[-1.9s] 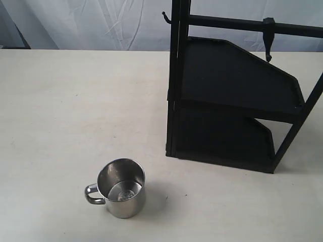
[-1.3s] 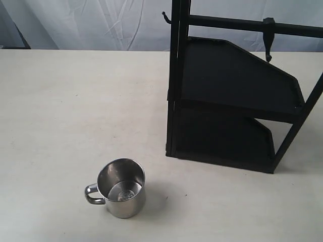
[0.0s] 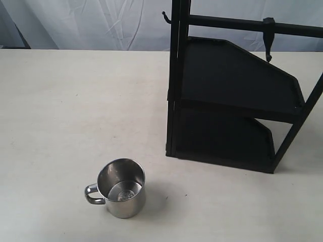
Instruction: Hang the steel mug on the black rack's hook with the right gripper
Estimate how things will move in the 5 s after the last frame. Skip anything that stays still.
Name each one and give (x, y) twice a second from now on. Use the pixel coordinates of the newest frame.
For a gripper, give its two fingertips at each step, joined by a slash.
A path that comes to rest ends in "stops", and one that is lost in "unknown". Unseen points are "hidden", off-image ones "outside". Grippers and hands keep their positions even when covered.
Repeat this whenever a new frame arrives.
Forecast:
steel mug: (121, 188) (121, 188) (121, 188) (121, 188) (121, 188) (121, 188) (121, 188) (121, 188) (132, 188) (165, 181) (230, 153)
robot's right gripper: outside (322, 35)/(322, 35) (146, 94)/(146, 94) (74, 179)/(74, 179) (119, 118)/(119, 118) (147, 164)/(147, 164) (107, 186)/(121, 175) (132, 187)/(157, 172) (147, 180)/(149, 179) (190, 176)/(193, 176) (261, 174)/(262, 177)

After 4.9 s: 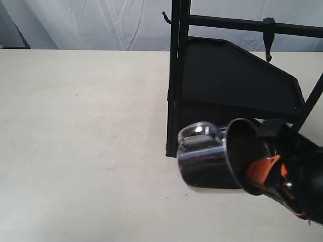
steel mug: (222, 155) (259, 143) (244, 139) (225, 136) (220, 134) (216, 132) (212, 130) (187, 164) (193, 121) (242, 100) (274, 97)
robot's right gripper: (248, 175)/(250, 177) (278, 165)/(280, 167) (276, 137)/(277, 139) (244, 145)/(246, 146) (225, 110)/(227, 110) (202, 117)/(204, 116) (231, 136)/(233, 137) (208, 186)/(209, 188) (202, 143)/(202, 145) (258, 123)/(257, 125) (275, 123)/(274, 125)

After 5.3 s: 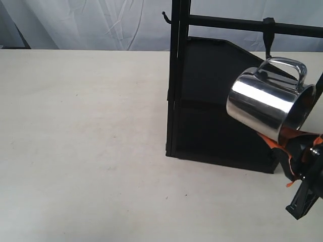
steel mug: (271, 102) (262, 105) (236, 115) (245, 106) (269, 91) (272, 94) (273, 97) (277, 97) (280, 97) stops
robot's right gripper: (267, 129)/(267, 131) (265, 122)/(264, 125) (242, 148)/(243, 150) (261, 128)/(261, 131) (271, 118)/(271, 121) (274, 127)/(273, 129) (281, 124)/(281, 127) (284, 124)/(284, 126) (286, 123)/(286, 125) stops

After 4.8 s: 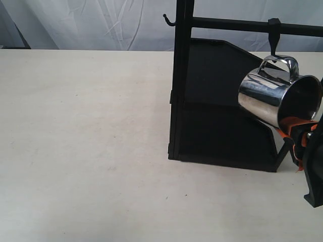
steel mug: (280, 97) (281, 96) (281, 96) (274, 98) (272, 98) (269, 99) stops
robot's right gripper: (286, 122)/(286, 124) (289, 121)/(289, 123) (289, 121)/(289, 123) (289, 112)/(288, 141) (289, 112)/(288, 141) (292, 106)/(289, 136) (287, 103)/(284, 133) (267, 114)/(267, 144) (234, 146)/(237, 167) (212, 186)/(215, 192) (206, 207)/(210, 212)

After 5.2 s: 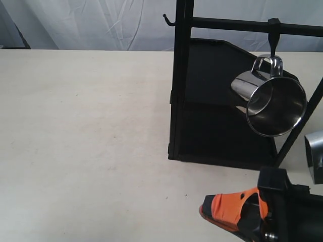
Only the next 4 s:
robot's right gripper: (206, 207)/(210, 213) (279, 120)/(278, 127) outside outside outside outside outside outside unknown

